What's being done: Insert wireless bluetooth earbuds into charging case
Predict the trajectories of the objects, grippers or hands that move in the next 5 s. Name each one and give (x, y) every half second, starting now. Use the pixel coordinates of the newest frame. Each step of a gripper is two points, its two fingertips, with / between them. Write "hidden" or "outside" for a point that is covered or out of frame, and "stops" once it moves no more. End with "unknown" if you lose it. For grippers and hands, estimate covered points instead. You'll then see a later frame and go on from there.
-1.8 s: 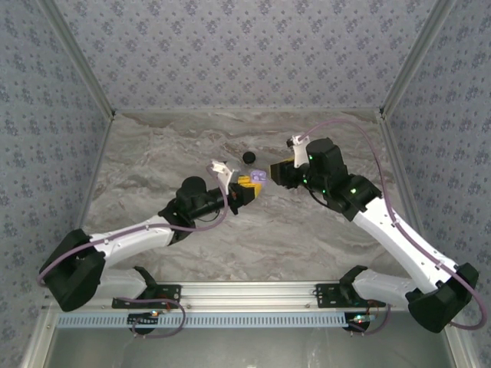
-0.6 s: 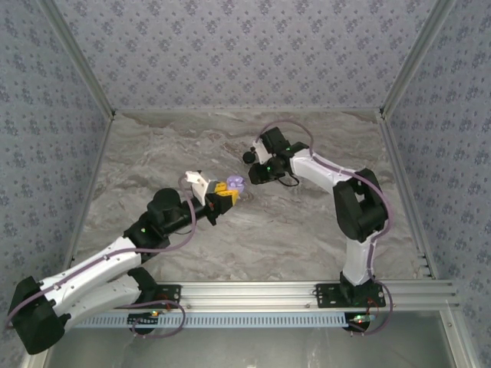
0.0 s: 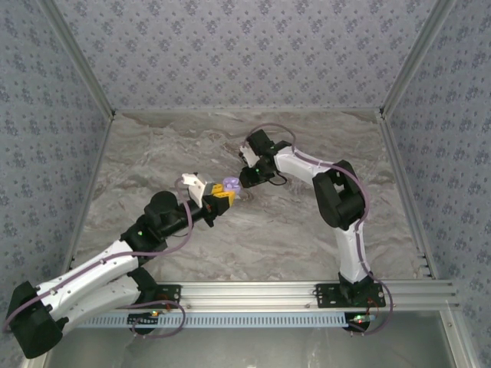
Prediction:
robot's right gripper: (245, 182)/(252, 179) (243, 183)/(249, 180) (244, 181)/(248, 180) (260, 190)/(262, 189) (273, 201)/(276, 199) (269, 200)/(280, 196) (266, 188)/(277, 186) (268, 191)/(277, 189) stops

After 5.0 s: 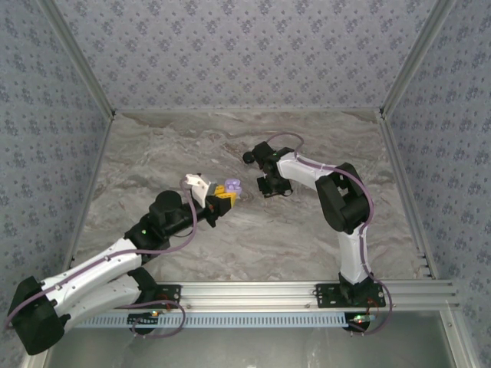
purple charging case: (232, 187) (233, 187) (233, 188) (235, 187) (236, 187) (238, 186) (239, 185) (240, 184) stops
purple earbud: (230, 188) (231, 188) (231, 188) (233, 188) (234, 187) (235, 186) (237, 185) (238, 184) stops
robot's left gripper: (232, 190)/(234, 192) (232, 190)/(235, 193) (232, 190)/(235, 193) (234, 191)/(237, 194) (237, 189)/(240, 191) (237, 189)/(240, 191) (238, 187)/(241, 189) (240, 185)/(243, 187) (242, 186)/(245, 189) stops
robot's right gripper: (270, 193)/(275, 192) (267, 195)/(273, 192) (267, 195)/(273, 193) (269, 194)/(273, 193) (267, 192)/(272, 191) (267, 181)/(271, 180) (261, 171)/(265, 171) (252, 173)/(256, 172) (248, 172)/(252, 171) (246, 172)/(250, 171) (245, 169)/(249, 168)

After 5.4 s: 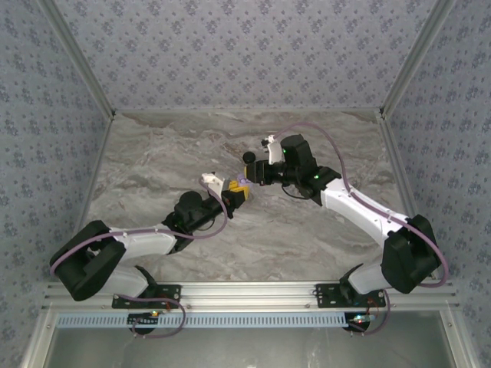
purple charging case: (243, 182) (243, 181) (243, 181) (242, 181) (241, 181) (241, 180) (240, 180) (240, 179) (244, 180) (252, 183) (253, 183)
purple earbud: hidden hidden hidden hidden hidden hidden hidden (242, 178) (247, 180) (255, 183) (256, 183)
robot's right gripper: (246, 169)/(250, 168) (245, 169)/(249, 168) (245, 169)/(249, 168) (245, 170)/(249, 169) (244, 170)/(248, 169) (244, 169)/(249, 169) (244, 171)/(250, 170) (243, 171)/(254, 169) (259, 170)/(267, 168) (268, 176)/(272, 175) (263, 182)/(267, 180)

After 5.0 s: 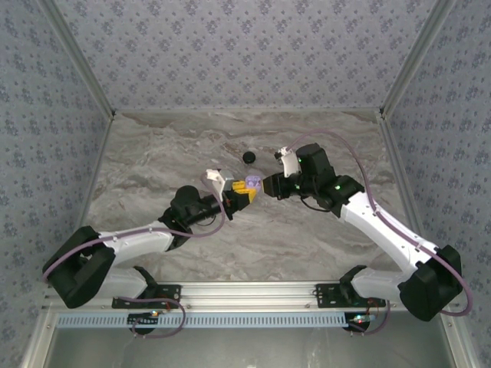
purple charging case: (253, 183) (254, 184) (254, 184) (255, 185) (255, 185) (256, 185) (259, 186) (262, 189) (263, 190) (262, 190) (252, 175)
purple earbud: (250, 183) (251, 184) (251, 184) (252, 185) (252, 185) (253, 185) (256, 187) (259, 190) (261, 192) hidden hidden
purple earbud: (256, 183) (257, 184) (257, 184) (258, 185) (259, 186) (259, 186) (262, 187) (266, 190) (267, 192) hidden hidden
robot's left gripper: (253, 186)/(255, 188) (254, 186)/(256, 189) (254, 187)/(256, 190) (255, 188)/(257, 191) (257, 188)/(259, 191) (257, 187)/(259, 191) (257, 188)/(259, 192) (263, 192)/(264, 195) (263, 193)/(265, 196) (262, 189)/(263, 193) (249, 175)/(252, 177)
robot's right gripper: (263, 182)/(267, 180) (265, 183)/(270, 181) (269, 179)/(274, 177) (266, 181)/(270, 179) (263, 182)/(267, 179) (265, 180)/(271, 177) (277, 171)/(284, 170) (278, 178)/(281, 177) (270, 178)/(272, 177) (272, 180)/(275, 179) (293, 179)/(298, 178)

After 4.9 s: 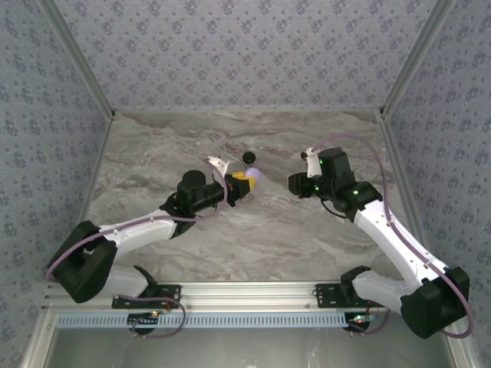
robot's left gripper: (252, 175)/(254, 177) (247, 175)/(250, 175) (252, 176)/(254, 175) (252, 181)/(256, 181) (244, 182)/(255, 181) (218, 171)/(231, 171) (170, 169)/(186, 170) (139, 175)/(167, 174) (142, 175)/(168, 174) (143, 176)/(168, 175) (141, 173)/(167, 171)
robot's right gripper: (291, 179)/(296, 178) (295, 180)/(301, 179) (296, 179)/(302, 179) (296, 180)/(302, 179) (298, 181)/(305, 180) (315, 182)/(326, 182) (339, 181)/(353, 183) (348, 180)/(364, 183) (343, 178)/(360, 181) (338, 176)/(358, 178) (330, 176)/(356, 178)

